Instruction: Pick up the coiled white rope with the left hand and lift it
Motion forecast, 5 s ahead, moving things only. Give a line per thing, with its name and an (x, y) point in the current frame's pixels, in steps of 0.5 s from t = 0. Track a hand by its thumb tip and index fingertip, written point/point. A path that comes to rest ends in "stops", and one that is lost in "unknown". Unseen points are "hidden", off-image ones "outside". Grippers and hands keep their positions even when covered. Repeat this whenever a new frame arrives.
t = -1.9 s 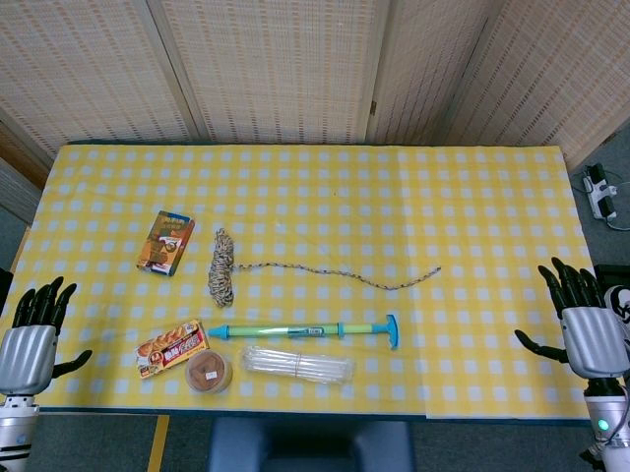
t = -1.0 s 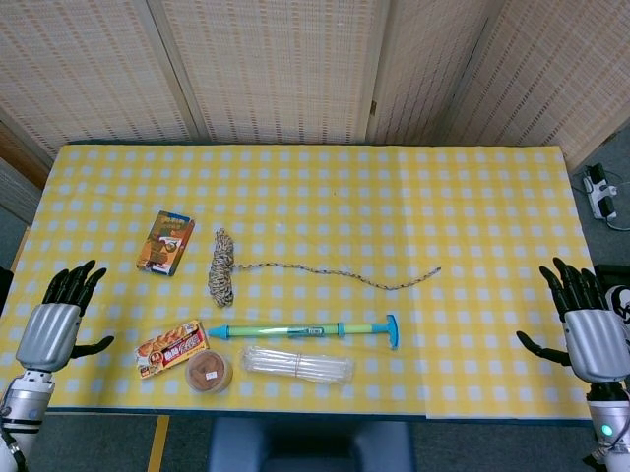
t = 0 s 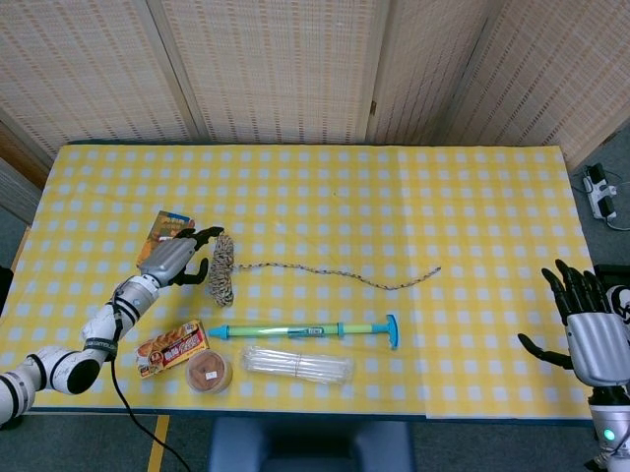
coiled white speckled rope: (230, 268) (230, 268) (231, 269) (234, 273) (238, 271) (239, 272) (239, 272) (240, 273) (243, 272) (252, 269) (261, 276)
left robot hand: (206, 260)/(222, 229) (208, 250)/(219, 231) (215, 249)/(222, 237) (252, 263)/(264, 247) (226, 288)/(240, 243) (217, 288)/(227, 250) (212, 289)/(219, 257) (213, 286)/(219, 262) (216, 282)/(219, 263) (228, 280)/(232, 260) (238, 286)/(243, 265)
right robot hand: (519, 334)/(542, 269) (519, 335)/(544, 270) (519, 334)/(543, 271) (519, 335)/(544, 272) (518, 338)/(543, 274) (517, 339)/(542, 276) (515, 340)/(538, 276) (516, 340)/(538, 276) (515, 339)/(538, 276) (509, 332)/(520, 267) (467, 305)/(465, 269)

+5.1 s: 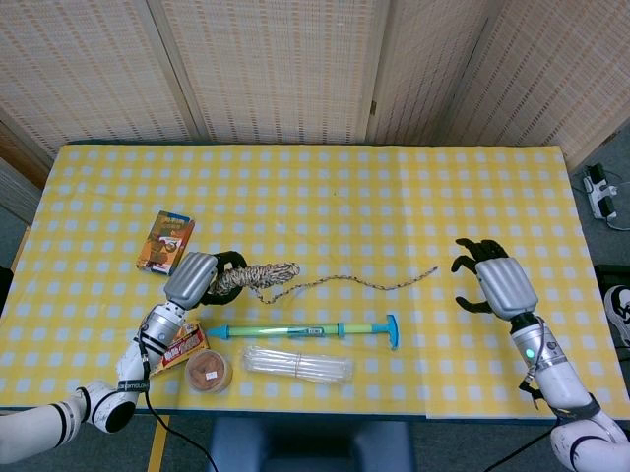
coiled white speckled rope: (263, 277) (260, 280) (263, 283) (261, 282) (261, 283) (263, 283) (273, 281) (305, 291) (310, 282) (296, 263) (278, 235)
left robot hand: (240, 287)/(245, 266) (238, 290)/(242, 270) (241, 293)/(245, 273) (239, 293)/(243, 273) (239, 294)/(243, 274) (241, 294)/(245, 274) (251, 292)/(256, 271) (285, 301)/(292, 280) (300, 294)/(306, 273) (290, 277)/(291, 256) (271, 250)/(268, 231)
right robot hand: (457, 299)/(453, 270) (424, 286)/(420, 266) (414, 291)/(409, 273) (409, 285)/(407, 277) (411, 284)/(409, 278) (409, 281)/(408, 276) (400, 271)/(398, 266) (342, 241)/(340, 235) (289, 232)/(287, 226) (294, 226)/(292, 220) (307, 251)/(304, 245)

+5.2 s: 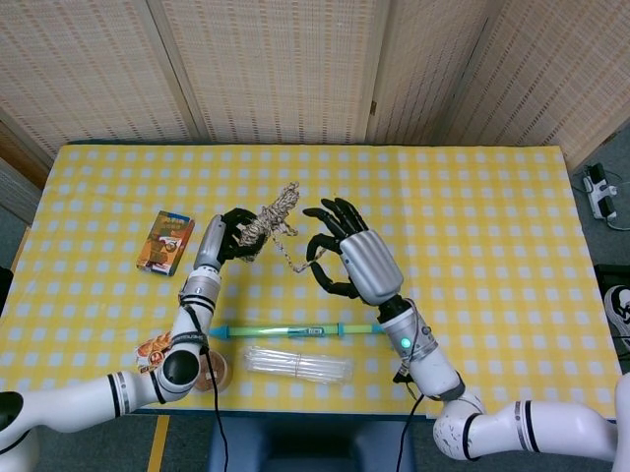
coiled white speckled rope: (270, 223) (243, 197) (252, 200) (269, 221) (301, 271) (311, 288) (302, 276) (293, 261) (293, 261) (275, 227) (271, 224)
left robot hand: (263, 238)/(258, 220) (235, 210)/(228, 195) (243, 218)/(237, 197) (257, 241)/(254, 215) (285, 286)/(290, 261) (294, 301)/(301, 278) (286, 287)/(290, 266) (278, 275)/(276, 254) (280, 282)/(276, 252) (267, 243)/(263, 223) (262, 240)/(258, 218)
right robot hand: (313, 265)/(310, 259) (354, 273)/(352, 267) (358, 265)/(356, 259) (351, 253)/(350, 245) (324, 242)/(322, 228) (306, 236)/(303, 230) (297, 247)/(295, 241) (286, 258)/(283, 252) (273, 267)/(271, 262) (307, 276)/(304, 270) (321, 263)/(314, 248)

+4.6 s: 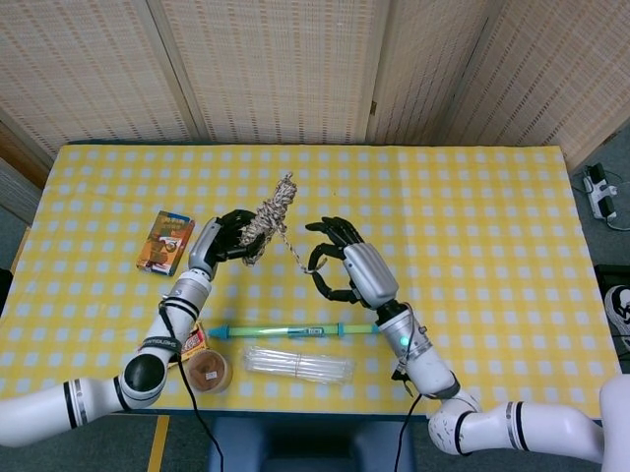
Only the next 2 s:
coiled white speckled rope: (270, 220) (271, 225) (267, 228) (256, 230) (251, 233)
left robot hand: (263, 236)/(258, 217) (262, 242)/(259, 218) (257, 245)/(254, 219) (246, 247)/(244, 222) (240, 250)/(238, 224)
right robot hand: (314, 273)/(311, 267) (323, 260)/(314, 244) (344, 259)/(334, 223) (407, 280)/(402, 227) (463, 300)/(463, 247)

